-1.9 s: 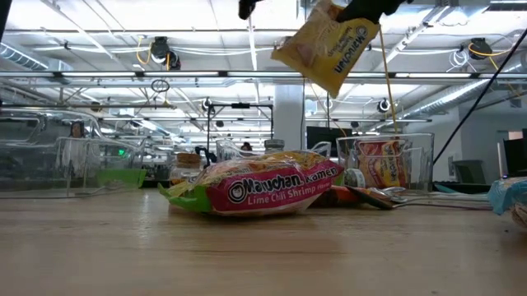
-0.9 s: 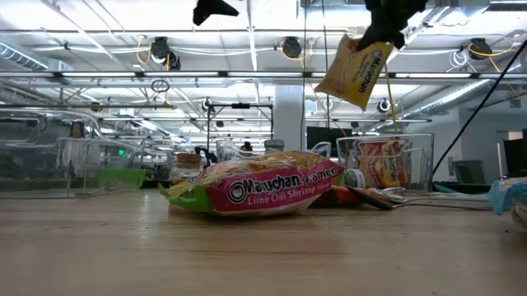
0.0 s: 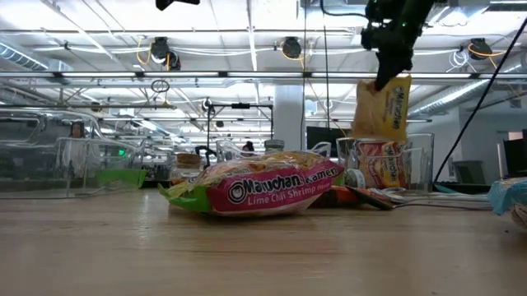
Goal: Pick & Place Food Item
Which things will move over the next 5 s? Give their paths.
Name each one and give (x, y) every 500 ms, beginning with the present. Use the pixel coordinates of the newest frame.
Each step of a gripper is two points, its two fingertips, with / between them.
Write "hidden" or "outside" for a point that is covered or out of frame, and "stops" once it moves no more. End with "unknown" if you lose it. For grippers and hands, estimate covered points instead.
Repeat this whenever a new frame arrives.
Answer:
yellow ramen packet: (381, 109) (380, 125) (380, 141) (379, 156) (375, 160) stops
clear plastic bin: (385, 164) (385, 164) (385, 164) (385, 164) (376, 165) stops
robot's left gripper: (199, 1)/outside (202, 1)/outside (212, 15)/(214, 0) (214, 16)/(216, 1) (214, 15)/(216, 1) (214, 15)/(216, 1) (214, 15)/(216, 1) (214, 15)/(216, 1) (215, 15)/(217, 0) outside outside
robot's right gripper: (378, 90)/(378, 90) (378, 109)/(378, 109) (370, 122)/(370, 122) (368, 135)/(368, 135) (363, 141)/(363, 141) (363, 142)/(363, 142) (363, 142)/(363, 142) (365, 142)/(365, 140) (362, 129)/(362, 126) (336, 58)/(339, 58) (312, 4)/(314, 11)

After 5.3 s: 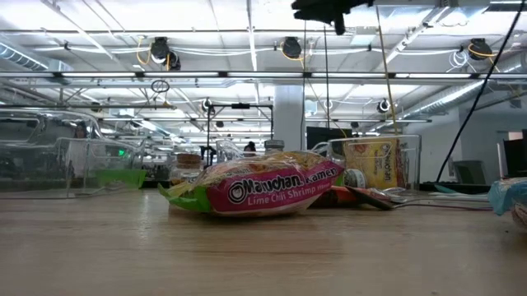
robot's left gripper: outside outside (138, 4)/outside (111, 8)/outside outside outside outside outside outside outside outside
robot's right gripper: (290, 7)/(292, 15) (258, 18)/(261, 28) (258, 12)/(260, 23) (261, 17)/(262, 29) outside/(267, 3) outside outside outside outside/(287, 2) outside/(285, 9) outside/(287, 16)

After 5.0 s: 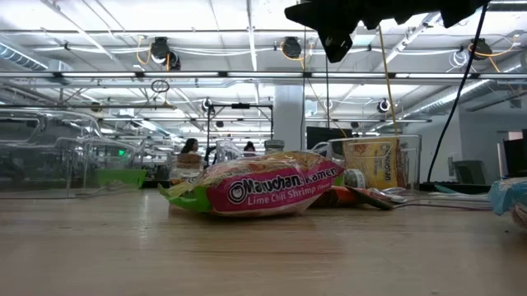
robot's right gripper: outside/(287, 16) outside/(286, 15) outside/(287, 15) outside/(287, 15) outside/(287, 15) outside/(287, 15) outside/(287, 16) outside/(287, 17) outside/(287, 17) outside/(287, 17) outside/(283, 1)

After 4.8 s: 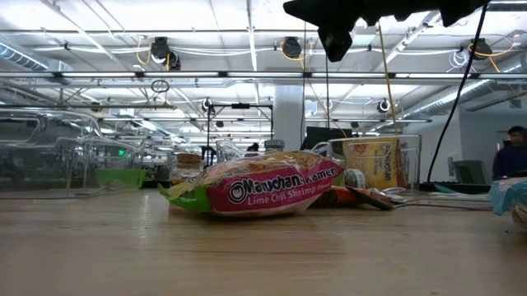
labelled spice jar: hidden (54, 20) (162, 22) (228, 28) (245, 47) (259, 45) (268, 42) (269, 34) (270, 28) (272, 21) (270, 11)
robot's left gripper: outside (25, 17)/outside (149, 34)/outside (216, 39)/(227, 6) (234, 56)/(240, 30) (252, 48)/(254, 25) (266, 41)/(266, 20) (267, 38)/(267, 16) (265, 41)/(267, 10) (235, 23)/outside (243, 12)/outside
robot's right gripper: outside/(285, 10) outside outside outside/(274, 7) (258, 23)/(263, 45) (256, 40)/(262, 59) (261, 43)/(265, 64) (261, 43)/(263, 62) (258, 43)/(262, 62) (264, 21)/(268, 41) outside/(268, 16)

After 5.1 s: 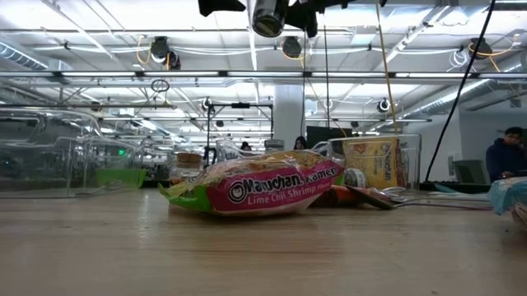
labelled spice jar: (270, 8) (266, 5) (264, 3) (264, 2) (264, 2) (263, 4) (254, 9) (253, 16) (255, 22) (256, 27) (257, 26)
robot's left gripper: (245, 9)/outside (258, 14)/outside (274, 18)/outside (275, 20)/outside (275, 20)/outside (274, 22)/outside (261, 34)/(264, 12) (252, 43)/(252, 22) (251, 57)/(251, 35) stops
robot's right gripper: outside/(268, 16) outside/(266, 5) outside/(266, 2) outside/(266, 1) outside/(266, 2) outside/(267, 5) outside/(274, 8) outside/(274, 10) outside/(270, 22) outside/(265, 32) outside/(262, 30)

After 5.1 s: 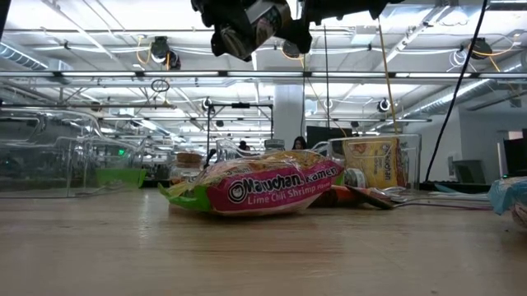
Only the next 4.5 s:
labelled spice jar: (257, 26) (260, 29) (263, 32) (265, 49) (266, 70) (277, 92) (289, 114) (298, 129) (301, 135) (305, 142)
robot's left gripper: (251, 59)/(252, 37) (252, 59)/(253, 34) (241, 50)/(242, 23) outside outside outside outside (207, 2)/outside (211, 9)/outside (217, 5)/outside
robot's right gripper: outside/(262, 30) (262, 1)/(262, 29) (267, 1)/(267, 28) (273, 5)/(276, 26) (263, 38)/(269, 52) (271, 78)/(280, 88) (287, 99)/(294, 104) (290, 123)/(297, 127) (294, 130)/(300, 133) (296, 131)/(303, 135)

